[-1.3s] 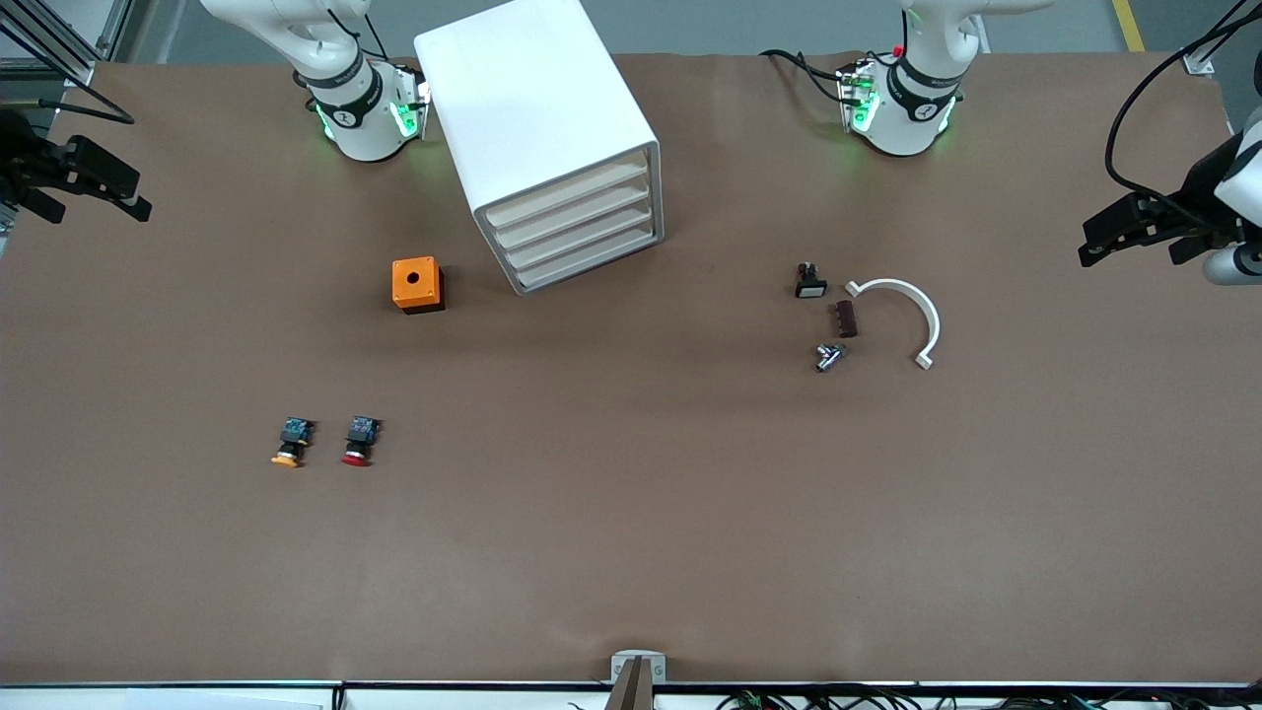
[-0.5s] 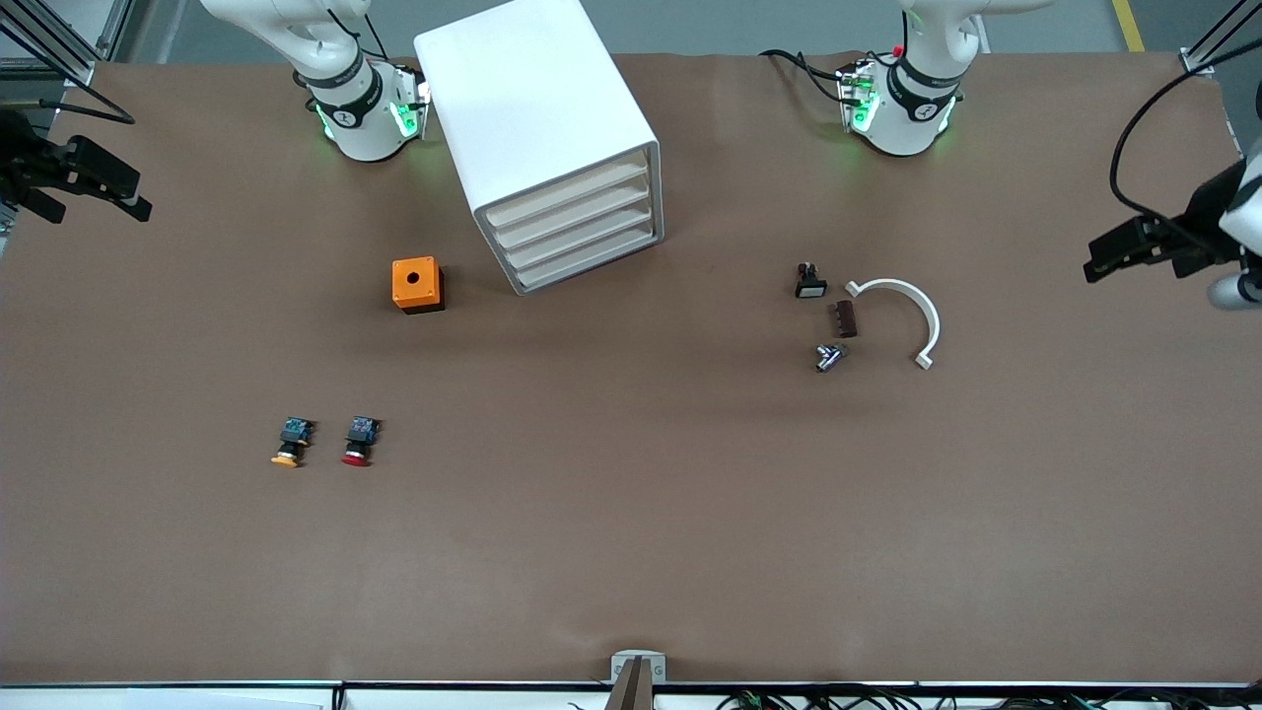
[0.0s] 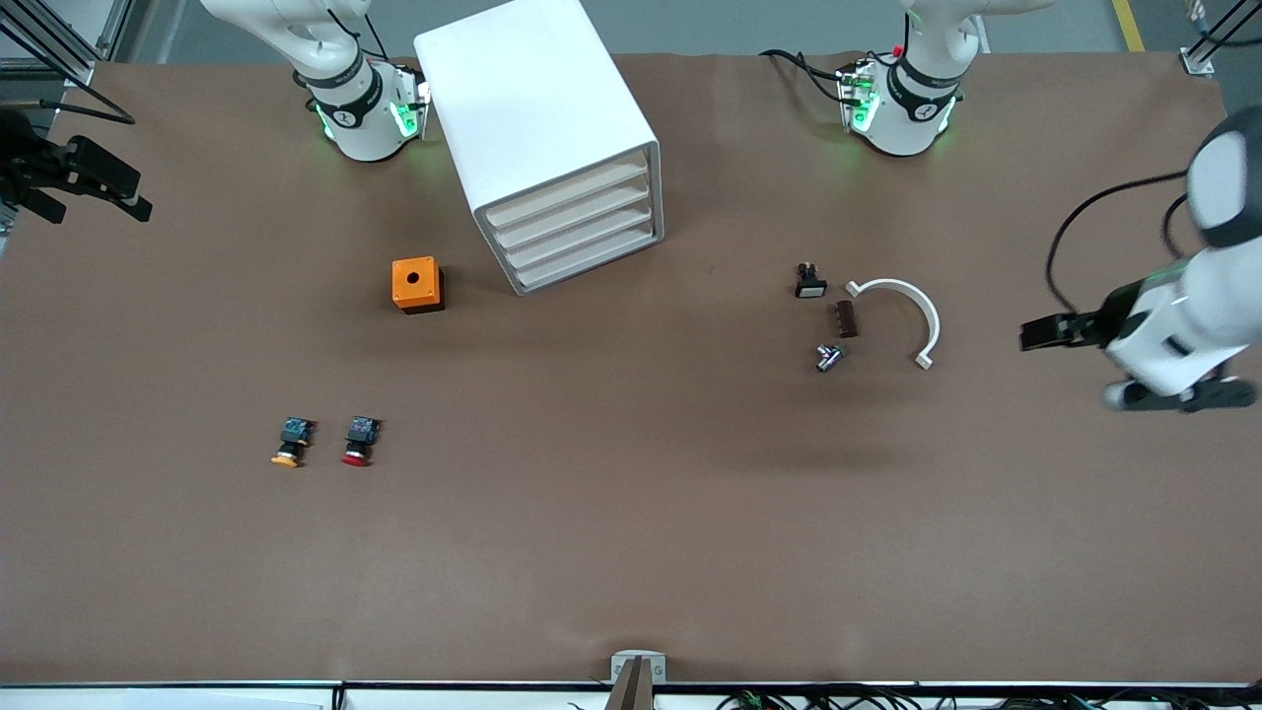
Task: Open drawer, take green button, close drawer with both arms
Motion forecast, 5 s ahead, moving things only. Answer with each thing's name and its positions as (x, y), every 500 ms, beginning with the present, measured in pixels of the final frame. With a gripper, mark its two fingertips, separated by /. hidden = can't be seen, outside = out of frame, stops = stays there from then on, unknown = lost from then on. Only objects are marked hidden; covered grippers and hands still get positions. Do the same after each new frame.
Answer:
green push button: hidden hidden hidden hidden hidden hidden hidden hidden hidden (603, 235) (623, 274)
white drawer: (556, 191) (556, 191) (556, 191) (556, 191) (556, 191) (556, 191) (556, 191) (556, 191) (558, 195) (574, 221) (594, 260)
robot's left gripper: (1022, 344)/(1092, 341) (846, 356)/(904, 340) (699, 351)/(734, 307) (653, 327)/(664, 280) (639, 285)/(640, 252) (633, 258)/(633, 243) (622, 231)/(621, 217) (624, 209)/(623, 204) (625, 210)/(625, 207) (643, 241)/(643, 238) (671, 278)/(671, 275)
robot's right gripper: (67, 217)/(147, 215) (56, 215)/(137, 215) (44, 216)/(128, 218) (51, 221)/(134, 222) (53, 236)/(138, 234) (73, 263)/(153, 261) (72, 286)/(149, 289) (166, 268)/(233, 288) (251, 254)/(312, 282) (344, 244)/(400, 279) (451, 230)/(498, 271)

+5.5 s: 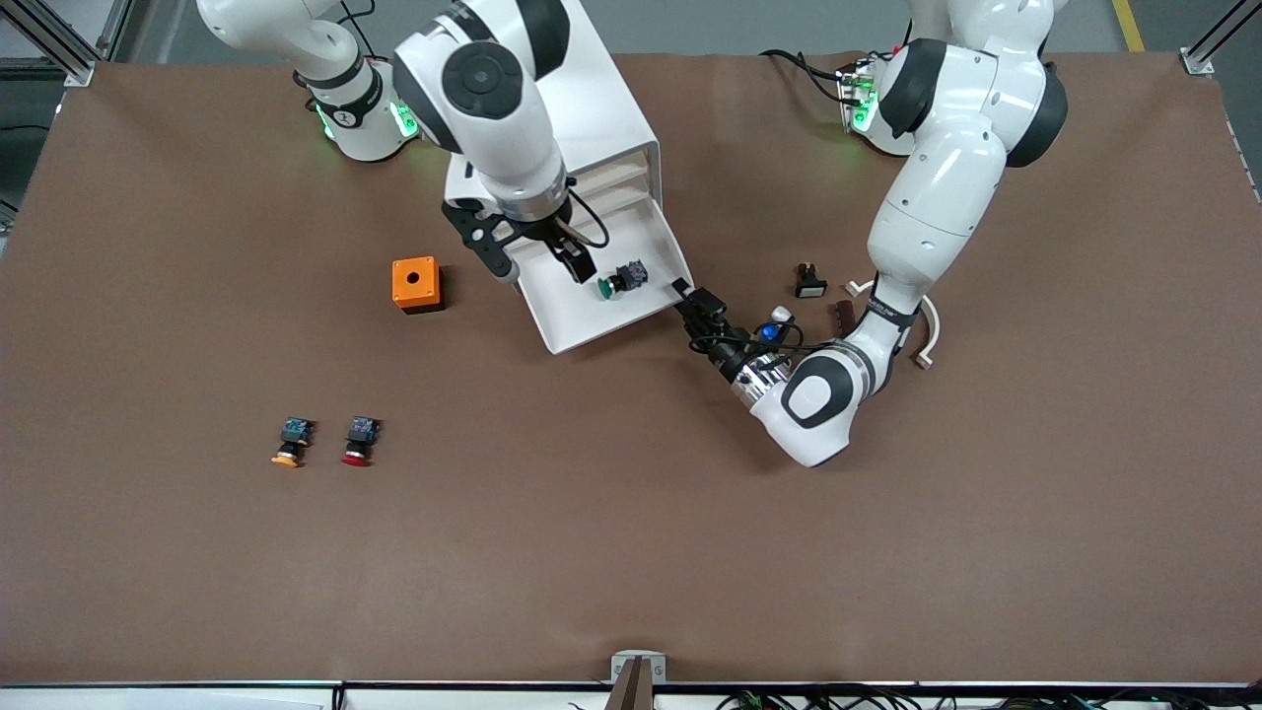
robot's left gripper: (672, 295)/(675, 281) (680, 341)/(706, 298) (702, 381)/(736, 339) (720, 430)/(756, 391) (718, 457)/(756, 419) (715, 469)/(750, 428) (713, 467)/(749, 427) (710, 465)/(746, 425) stops
robot's right gripper: (540, 232)/(579, 275) (590, 234)/(621, 277) (605, 243)/(635, 284) (610, 252)/(638, 292) (613, 255)/(641, 295) (617, 258)/(644, 296) (618, 260)/(644, 296) (618, 259)/(644, 295) (619, 263)/(642, 293) (624, 271)/(637, 288) (611, 276)/(625, 295)

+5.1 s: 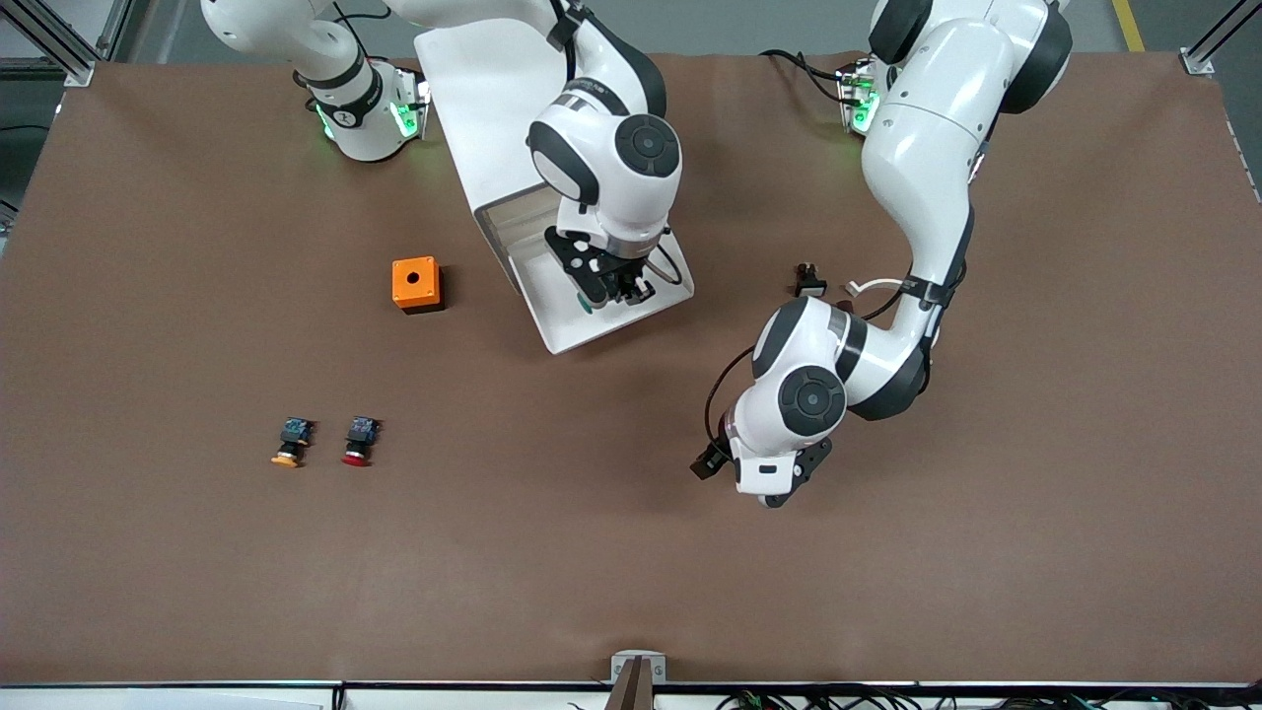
green push button: (599, 292) (549, 299) (493, 313) (451, 341) (421, 375) (403, 406) (417, 425) (428, 436) stops
white drawer: (596, 264) (596, 264) (596, 264) (596, 264) (584, 242) (570, 215) (562, 202) (558, 195) stops
robot's left gripper: (703, 461)/(740, 422) (689, 451)/(728, 415) (639, 409)/(682, 378) (604, 369)/(650, 343) (586, 334)/(632, 311) (565, 295)/(611, 276) (557, 278)/(601, 257) (551, 268)/(594, 244) (550, 285)/(595, 260) (620, 336)/(672, 302) (800, 302)/(858, 272)
robot's right gripper: (605, 278)/(619, 297) (562, 286)/(579, 305) (499, 293)/(521, 311) (458, 310)/(482, 325) (399, 356)/(425, 367) (401, 382)/(426, 389) (413, 405)/(437, 412) (424, 422)/(447, 426) (430, 426)/(452, 429) (428, 426)/(449, 430) (416, 428)/(440, 432)

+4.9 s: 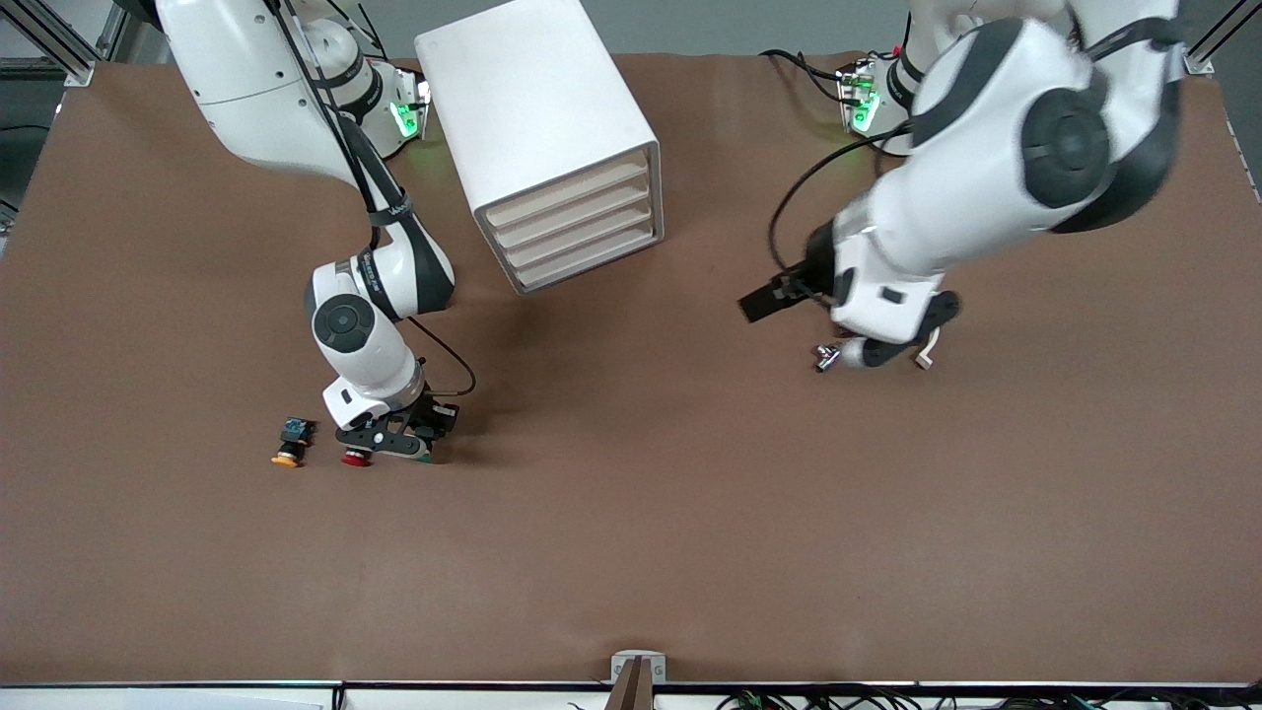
robot's left gripper: (748, 309)/(806, 277) (892, 314)/(949, 284) (982, 324)/(1051, 311) (1038, 301)/(1107, 299) (1039, 270)/(1108, 268) (1120, 239)/(1206, 237) (1128, 259)/(1217, 258) (1124, 277)/(1213, 276) (1115, 285)/(1203, 285) (1108, 288)/(1194, 288) (1107, 287)/(1192, 287)
robot's right gripper: (417, 428)/(439, 432) (404, 423)/(450, 431) (401, 423)/(452, 431) (375, 418)/(427, 428) (297, 403)/(356, 410) (235, 356)/(301, 364) (148, 317)/(223, 321) (97, 300)/(170, 299) (86, 294)/(162, 291) (60, 254)/(140, 251) (44, 251)/(125, 249)

